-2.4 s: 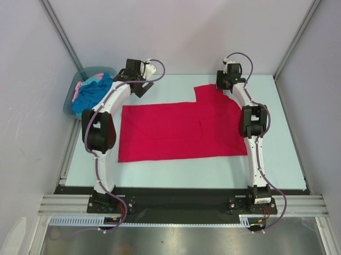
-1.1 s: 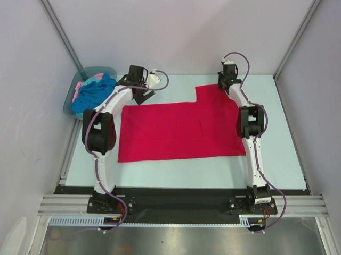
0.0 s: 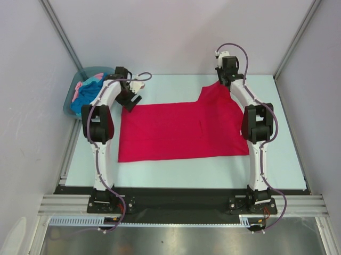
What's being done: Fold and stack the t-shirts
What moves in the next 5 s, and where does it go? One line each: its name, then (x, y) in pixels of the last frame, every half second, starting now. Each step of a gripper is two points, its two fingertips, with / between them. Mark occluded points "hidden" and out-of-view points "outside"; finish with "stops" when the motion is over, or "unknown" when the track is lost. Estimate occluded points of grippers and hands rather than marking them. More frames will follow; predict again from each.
robot's left gripper: (121, 103)/(130, 112) (119, 103)/(128, 111) (121, 104)/(130, 111) (122, 104)/(130, 110) (122, 103)/(128, 108) (121, 102)/(128, 108) (120, 98)/(127, 104) (118, 96)/(125, 102) (118, 98)/(124, 105) (118, 99)/(124, 106) (120, 101)/(125, 108)
robot's right gripper: (224, 78)/(224, 78) (218, 79)/(218, 79) (217, 80)/(217, 80) (213, 79)/(213, 79) stops

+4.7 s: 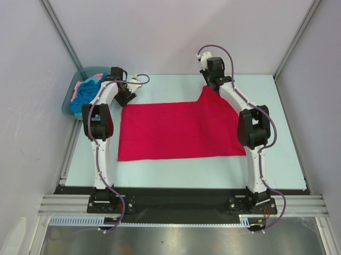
red t-shirt: (188, 128) (188, 128) (188, 128) (187, 128) (186, 129) (185, 130) (184, 132) (184, 132) (185, 133) stops
robot's left gripper: (119, 99)/(125, 106) (121, 102)/(125, 108) (125, 107)/(125, 107) (126, 105)/(126, 105) (125, 105)/(125, 105) (124, 105)/(124, 105) (124, 106)/(124, 106) (123, 104)/(123, 104) (123, 107)/(123, 107) (122, 113)/(122, 113) (122, 116)/(122, 116)
robot's right gripper: (211, 78)/(211, 78) (210, 78)/(210, 78) (209, 78)/(209, 78) (210, 92)/(210, 92) (225, 98)/(225, 98) (226, 111)/(226, 111) (237, 113)/(237, 113) (240, 112)/(240, 112) (241, 113)/(241, 113) (243, 113)/(243, 113) (244, 117)/(244, 117)

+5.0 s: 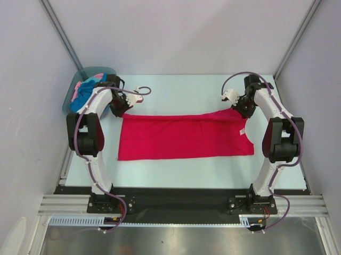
robot's left gripper: (122, 116)/(122, 116) (122, 121)/(122, 121) (121, 124)/(121, 124) (121, 129)/(121, 129) (121, 133)/(121, 133) stops
robot's right gripper: (244, 118)/(244, 118) (246, 122)/(246, 122) (248, 124)/(248, 124) (249, 126)/(249, 126) (253, 131)/(253, 131) (251, 135)/(251, 135) (247, 136)/(247, 136) (249, 140)/(249, 140) (247, 145)/(247, 145) (246, 150)/(246, 150) (245, 151)/(245, 151)

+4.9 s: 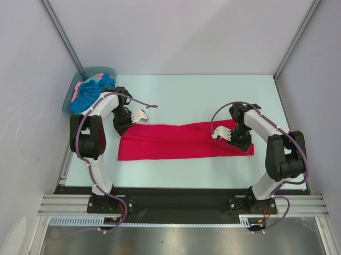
robot's left gripper: (122, 135)/(122, 135) (121, 133)/(122, 139) (121, 126)/(122, 132) (131, 125)/(131, 125) (134, 125)/(134, 125) (133, 126)/(133, 126) (132, 131)/(132, 131) stops
robot's right gripper: (245, 151)/(245, 151) (244, 152)/(244, 150) (244, 155)/(245, 143) (235, 122)/(235, 122) (231, 118)/(231, 118) (233, 118)/(233, 118) (233, 120)/(233, 120) (243, 117)/(243, 117) (239, 102)/(239, 102) (235, 118)/(235, 118) (236, 122)/(236, 122)

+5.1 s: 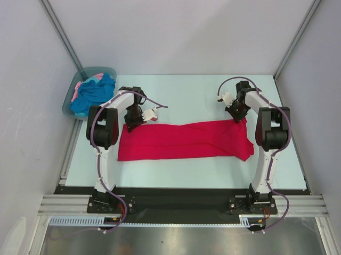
robot's left gripper: (129, 132)/(129, 132) (128, 133)/(128, 133) (127, 132)/(127, 132) (124, 115)/(126, 121) (127, 116)/(129, 122) (127, 117)/(129, 123) (127, 117)/(129, 122) stops
robot's right gripper: (237, 122)/(237, 122) (245, 121)/(245, 121) (242, 122)/(246, 118) (231, 117)/(234, 112) (229, 132)/(232, 128) (224, 133)/(227, 130) (225, 131)/(225, 131) (223, 128)/(223, 128) (219, 136)/(219, 136) (216, 152)/(216, 152) (223, 134)/(223, 134)

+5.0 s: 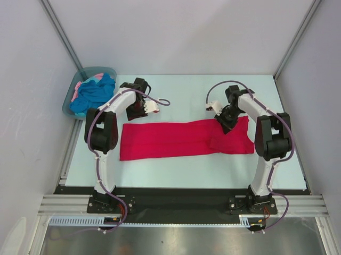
robot's right gripper: (224, 133)/(224, 133) (224, 134)/(224, 134) (225, 135)/(225, 135) (219, 140)/(219, 140) (227, 137)/(229, 135) (232, 141)/(234, 137) (238, 144)/(238, 144) (238, 140)/(238, 140) (237, 141)/(237, 141) (238, 143)/(238, 142) (239, 143)/(241, 141)

